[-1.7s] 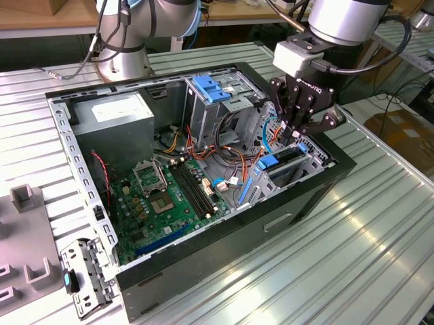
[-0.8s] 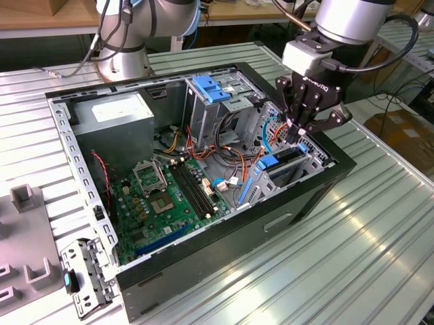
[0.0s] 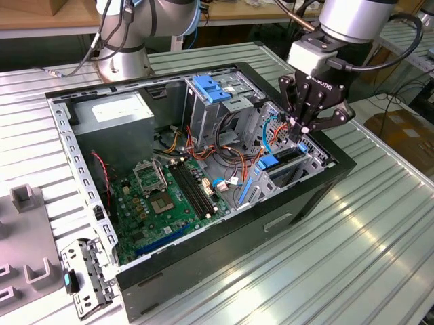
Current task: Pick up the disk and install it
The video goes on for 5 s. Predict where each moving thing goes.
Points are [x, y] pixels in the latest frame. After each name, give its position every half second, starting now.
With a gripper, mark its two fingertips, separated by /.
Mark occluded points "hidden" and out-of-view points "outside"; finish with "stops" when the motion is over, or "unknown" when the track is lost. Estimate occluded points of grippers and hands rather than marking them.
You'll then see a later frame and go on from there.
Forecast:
black power connector with red and orange wires: [293, 139] [295, 137] [295, 136] [296, 135] [296, 135] [299, 133] [302, 131] [306, 129] [309, 126] [312, 124] [313, 123]
gripper: [296, 137]/[296, 137] [297, 135]/[297, 135] [298, 133]/[298, 134] [298, 133]/[298, 133] [298, 133]/[298, 133] [299, 132]/[299, 133] [301, 130]/[302, 130] [306, 127]/[306, 127] [310, 124]/[310, 124] [313, 121]/[313, 121] [314, 116]/[314, 117]

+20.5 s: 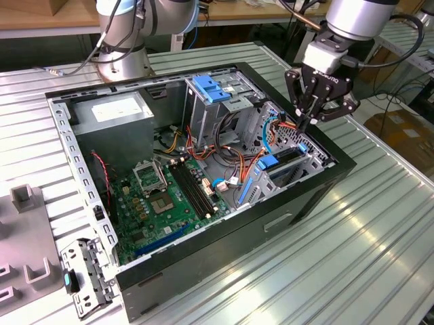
black power connector with red and orange wires: [300, 129] [299, 129] [298, 130] [298, 131] [297, 131] [296, 132] [295, 133] [294, 134] [293, 135] stops
gripper: [301, 126]/[305, 128] [300, 127]/[303, 129] [300, 127]/[303, 129] [300, 127]/[303, 129] [299, 128]/[302, 130] [297, 128]/[300, 131] [297, 129]/[300, 131] [297, 129]/[300, 131] [298, 130]/[300, 132] [295, 134]/[297, 137] [294, 136]/[297, 138]

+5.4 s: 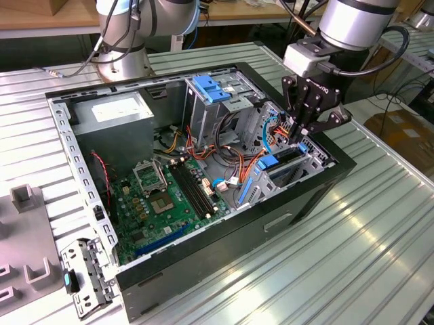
black power connector with red and orange wires: [292, 138] [292, 139] [292, 139] [292, 140] [292, 141] [291, 142] [290, 144] [289, 144] stops
gripper: [294, 136]/[297, 138] [294, 136]/[297, 138] [294, 136]/[297, 138] [295, 138]/[298, 140] [294, 138]/[297, 141] [292, 140]/[295, 142] [293, 140]/[295, 142] [292, 143]/[294, 145] stops

